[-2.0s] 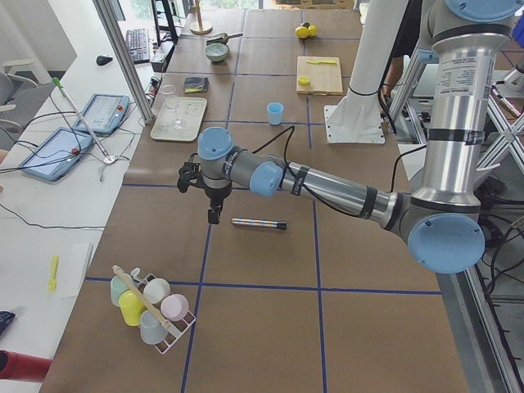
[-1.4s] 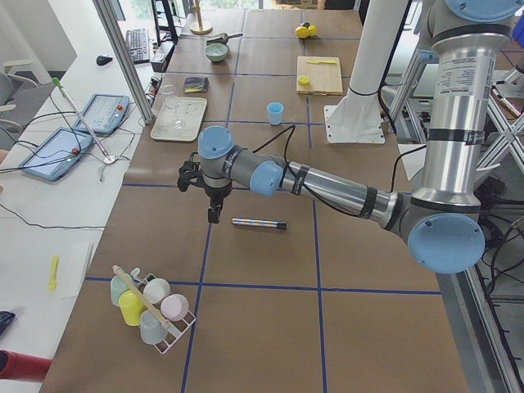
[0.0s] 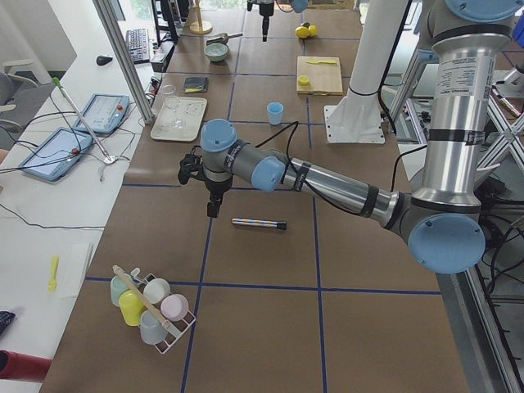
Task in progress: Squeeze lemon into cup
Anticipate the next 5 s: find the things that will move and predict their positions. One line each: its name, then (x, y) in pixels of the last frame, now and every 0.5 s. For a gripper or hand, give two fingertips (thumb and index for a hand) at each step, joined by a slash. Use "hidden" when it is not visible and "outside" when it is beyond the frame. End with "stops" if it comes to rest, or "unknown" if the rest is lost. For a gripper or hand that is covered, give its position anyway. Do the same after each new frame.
hand on the left: outside outside (56, 14)/(56, 19) (61, 34)/(60, 40) (58, 55)/(57, 61) (49, 71)/(49, 77) (39, 87)/(41, 93) (55, 81)/(58, 86) (79, 69)/(84, 72) (103, 56)/(110, 59) (106, 55)/(113, 57)
hand on the right: outside outside (117, 14)/(120, 18) outside outside outside (99, 33)/(107, 31) (103, 36)/(110, 34) (107, 39)/(115, 38) (112, 43)/(119, 41) (115, 43)/(122, 41)
robot's right gripper: (264, 45)/(265, 38) (280, 63)/(282, 56) (296, 78)/(297, 70) (301, 82)/(301, 74) (304, 85)/(303, 77) stops

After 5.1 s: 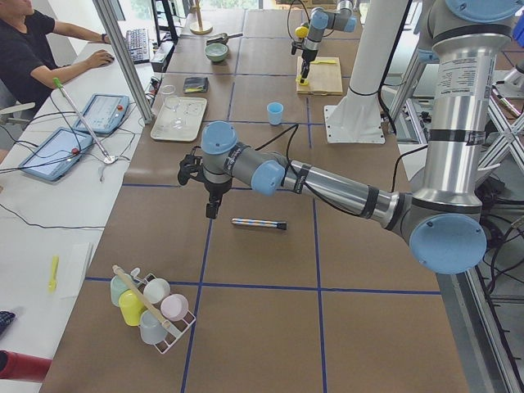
yellow lemon slice: (303, 80) (302, 80) (301, 80) (292, 83) (283, 86) (274, 89) (273, 95) (274, 103) (274, 107) hidden hidden
hand on the right: (115, 43)/(123, 41) (115, 43)/(123, 41) (115, 43)/(123, 41) (120, 42)/(129, 39) (125, 41)/(135, 38) (130, 40)/(142, 36) (129, 41)/(140, 38) (127, 43)/(136, 41) (126, 44)/(135, 43) stops
robot's left gripper: (214, 216)/(221, 192) (214, 216)/(221, 193) (214, 217)/(221, 193) (214, 217)/(222, 193) (214, 218)/(222, 194) (214, 220)/(221, 196) (212, 223)/(220, 199) (212, 223)/(220, 199) (212, 224)/(220, 200) (212, 221)/(220, 198) (224, 209)/(230, 187)
robot's right gripper: (300, 85)/(300, 79) (300, 83)/(300, 79) (300, 80)/(300, 76) (296, 69)/(297, 65) (286, 72)/(288, 68) (273, 91)/(275, 86) (271, 102)/(274, 96) (273, 107)/(276, 100) (273, 107)/(276, 99) (269, 102)/(273, 92) (253, 81)/(255, 71)

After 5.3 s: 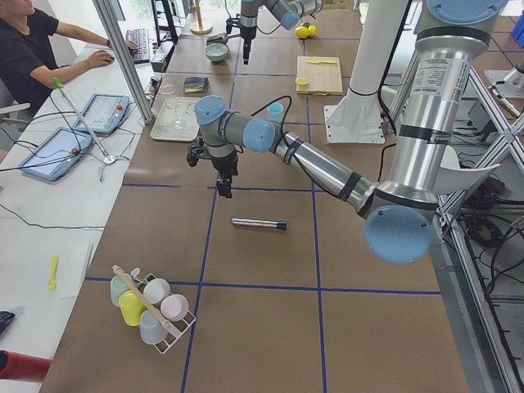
steel muddler with black tip: (259, 223) (259, 223) (259, 223) (259, 223) (259, 223) (259, 216) (251, 192) (234, 153) (239, 123) (244, 93) (252, 90)
robot's left gripper: (229, 198)/(235, 177) (237, 207)/(242, 188) (239, 227)/(244, 208) (242, 233)/(247, 214) (245, 231)/(248, 214) (247, 222)/(248, 217) (238, 193)/(240, 188) (217, 143)/(220, 139) (218, 104)/(220, 99) (234, 87)/(236, 82) (251, 85)/(253, 79)
robot's right gripper: (246, 66)/(247, 56) (241, 32)/(240, 24) (244, 18)/(243, 12) (244, 17)/(243, 11) (243, 16)/(243, 10) (243, 16)/(242, 10) (244, 15)/(244, 10) (250, 17)/(250, 10) (255, 9)/(254, 2) (260, 4)/outside (261, 3)/outside

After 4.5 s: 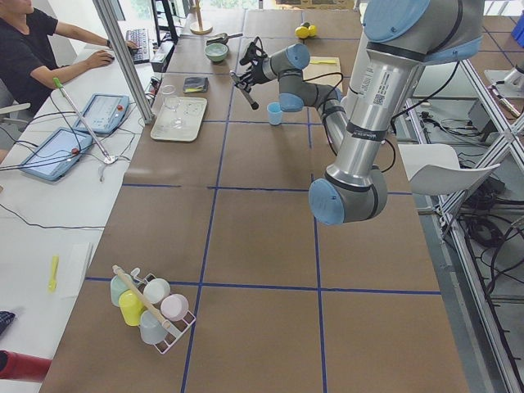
steel muddler with black tip: (244, 90) (253, 90) (261, 90) (266, 92) (267, 96) (267, 99) (264, 94) (262, 90) (260, 97) (260, 129) (260, 161)
hand on the right: (129, 48)/(137, 47) (130, 45)/(139, 43) (130, 42)/(141, 39) (131, 40)/(142, 37) (131, 40)/(142, 37) (128, 39)/(139, 36) (112, 32)/(116, 28) (97, 24)/(94, 21) (82, 18)/(75, 15) (70, 14)/(64, 10) (57, 9)/(52, 5)
robot's left gripper: (236, 87)/(238, 82) (252, 84)/(254, 79) (257, 86)/(259, 81) (259, 90)/(261, 85) (260, 94)/(262, 89) (260, 99)/(262, 94) (261, 100)/(263, 95) (260, 84)/(263, 79) (249, 93)/(252, 88) (245, 134)/(248, 128) (248, 165)/(250, 159)

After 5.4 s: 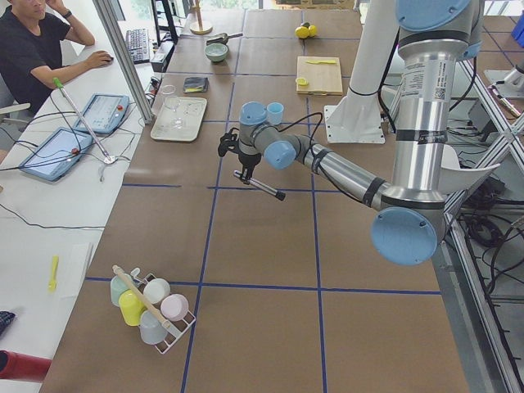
steel muddler with black tip: (260, 186) (261, 202) (262, 217) (261, 225) (261, 226) (261, 226) (260, 227) hidden hidden hidden hidden
robot's left gripper: (246, 184)/(249, 178) (249, 204)/(251, 199) (249, 220)/(250, 214) (248, 228)/(249, 223) (244, 232)/(247, 216) (233, 219)/(238, 201) (210, 228)/(219, 206) (218, 274)/(228, 247) (222, 280)/(231, 252) stops

